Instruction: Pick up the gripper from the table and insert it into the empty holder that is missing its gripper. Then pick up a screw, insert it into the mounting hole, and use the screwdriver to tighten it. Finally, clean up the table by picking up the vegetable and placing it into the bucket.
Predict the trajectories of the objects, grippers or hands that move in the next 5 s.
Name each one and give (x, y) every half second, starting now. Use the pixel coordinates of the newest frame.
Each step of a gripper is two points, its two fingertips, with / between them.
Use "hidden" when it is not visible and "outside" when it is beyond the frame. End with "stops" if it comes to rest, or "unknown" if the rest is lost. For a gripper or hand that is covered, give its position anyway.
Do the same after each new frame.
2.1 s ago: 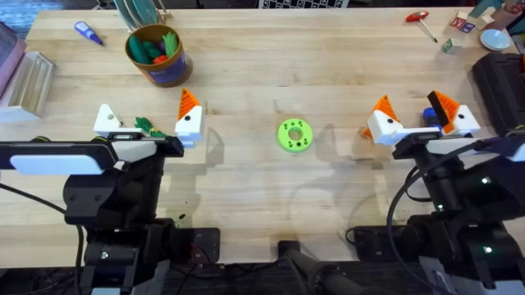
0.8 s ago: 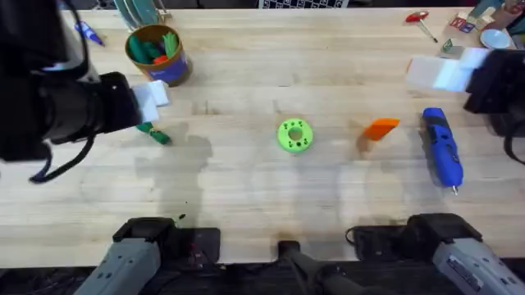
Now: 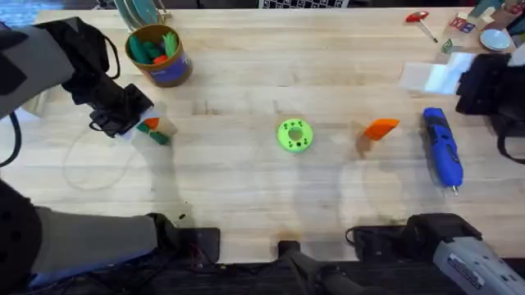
robot's left gripper: (148, 132)/(154, 127) (177, 104)/(205, 91) (229, 73)/(278, 68) (238, 134)/(272, 122) (214, 85)/(258, 82) (229, 101)/(267, 123) (245, 114)/(278, 149) stops
robot's right gripper: (406, 72)/(456, 76) (406, 72)/(456, 76) (406, 73)/(455, 77) (406, 73)/(455, 77) (406, 73)/(455, 77) (406, 73)/(455, 77) (406, 73)/(455, 77) (406, 73)/(455, 77) (406, 73)/(455, 77) (396, 82)/(443, 82) (373, 122)/(409, 103)

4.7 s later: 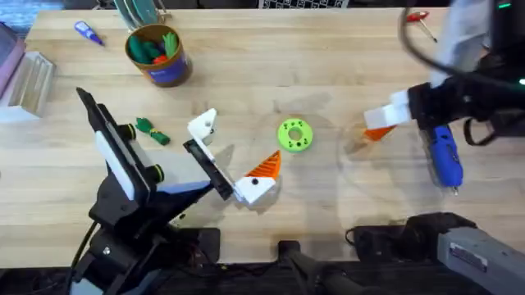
orange gripper finger: (380, 129) (380, 129) (380, 129) (371, 93) (295, 92) (255, 114) (240, 122) (233, 123) (225, 122) stops
robot's right gripper: (372, 116)/(411, 104) (371, 128)/(403, 110) (385, 125)/(385, 125) (388, 99)/(388, 99) (304, 84)/(304, 84) (266, 111)/(266, 111) (253, 118)/(253, 118) (245, 118)/(245, 118) (231, 116)/(231, 116) (221, 117)/(221, 117) (221, 117)/(221, 117)

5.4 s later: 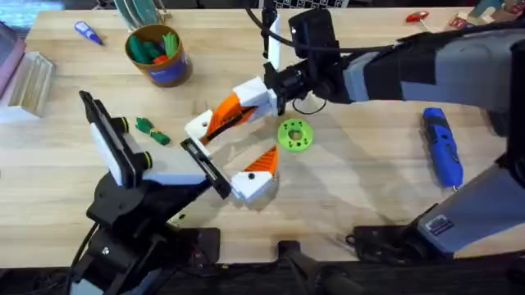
orange gripper finger: (221, 124) (224, 124) (229, 129) (234, 132) stops
small black screw: (299, 144) (299, 144) (299, 144) (299, 144) (299, 144) (299, 144) (299, 144) hidden hidden (306, 104) hidden
robot's left gripper: (247, 118)/(279, 149) (247, 118)/(279, 149) (251, 121)/(282, 154) (260, 129)/(288, 166) stops
robot's right gripper: (220, 117)/(220, 117) (220, 116)/(221, 118) (220, 114)/(224, 123) (221, 98)/(229, 112) (267, 53)/(279, 65) (300, 115)/(324, 106) (290, 142)/(305, 131) (296, 144)/(303, 139) (302, 140)/(302, 140) (312, 105)/(312, 105) (255, 97)/(255, 97)

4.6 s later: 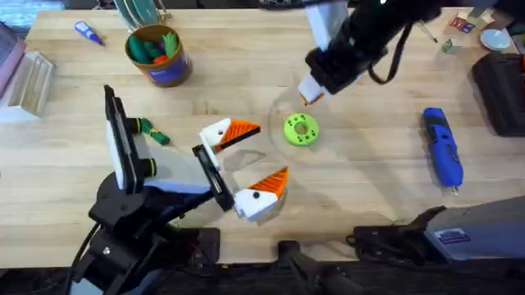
orange gripper finger: (235, 134) (235, 134) (235, 134) (234, 133) (233, 132) (233, 132) (233, 132) (233, 132) (233, 132) (233, 132) (246, 145)
small black screw: (306, 104) hidden hidden hidden hidden hidden hidden hidden hidden (219, 129) (229, 147)
robot's left gripper: (262, 130)/(288, 168) (262, 130)/(288, 168) (261, 129)/(288, 168) (261, 129)/(288, 168) (260, 128)/(287, 166) (260, 128)/(287, 166) (260, 128)/(287, 166) (259, 128)/(287, 165) (260, 128)/(287, 166) (260, 128)/(287, 166) (270, 142)/(276, 150)
robot's right gripper: (310, 98)/(310, 98) (244, 105)/(244, 105) (229, 121)/(229, 121) (226, 122)/(226, 122) (224, 130)/(224, 130) (222, 128)/(222, 128) (217, 125)/(217, 125) (214, 131)/(217, 126) (213, 137)/(240, 102) (268, 109)/(301, 78) (299, 161)/(321, 127)

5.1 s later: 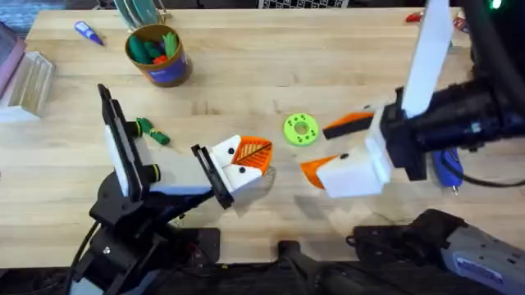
blue electric screwdriver: (444, 148) (444, 148) (444, 148) (444, 148) (444, 148) (444, 148) (443, 148) (439, 144) (459, 100) (445, 52) (329, 30)
robot's right gripper: (304, 168)/(325, 135) (314, 152)/(341, 131) (404, 96)/(451, 99) (443, 117)/(493, 122) (438, 134)/(482, 126) (416, 141)/(450, 135) (422, 136)/(442, 133) (433, 130)/(433, 130) (460, 84)/(460, 84) (456, 20)/(456, 20) outside

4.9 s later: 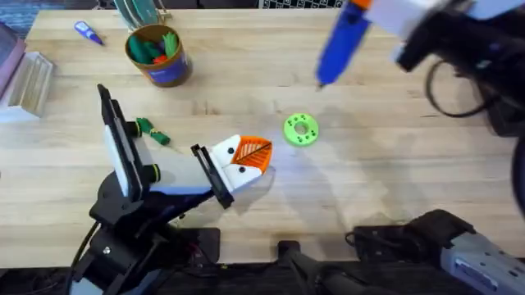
orange gripper finger: (249, 148) (248, 147) (248, 147) (248, 147) (248, 147) (248, 147) (248, 147) (248, 147) (248, 147) (242, 139) (220, 125)
small black screw: (231, 151) (230, 149) (230, 149) (230, 149) (230, 149) (230, 149) (230, 149) (230, 149) (230, 149) (224, 141) (203, 125)
blue electric screwdriver: (351, 23) (242, 60) (229, 66) (219, 70) (213, 69) (219, 54) (308, 44) (345, 65) (349, 69) stops
robot's left gripper: (273, 146)/(273, 146) (271, 144)/(271, 144) (271, 143)/(271, 143) (271, 143)/(271, 143) (271, 143)/(271, 143) (271, 143)/(271, 143) (271, 143)/(271, 143) (271, 143)/(271, 143) (271, 143)/(271, 143) (263, 133)/(280, 155) (243, 116)/(277, 144)
robot's right gripper: outside (227, 7)/(227, 7) (203, 34)/(203, 34) (198, 48)/(198, 48) (194, 49)/(194, 49) (191, 20)/(191, 20) (306, 23)/(306, 23) (340, 66)/(340, 66) (334, 87)/(337, 55) (329, 98)/(346, 67) (332, 57)/(371, 28)

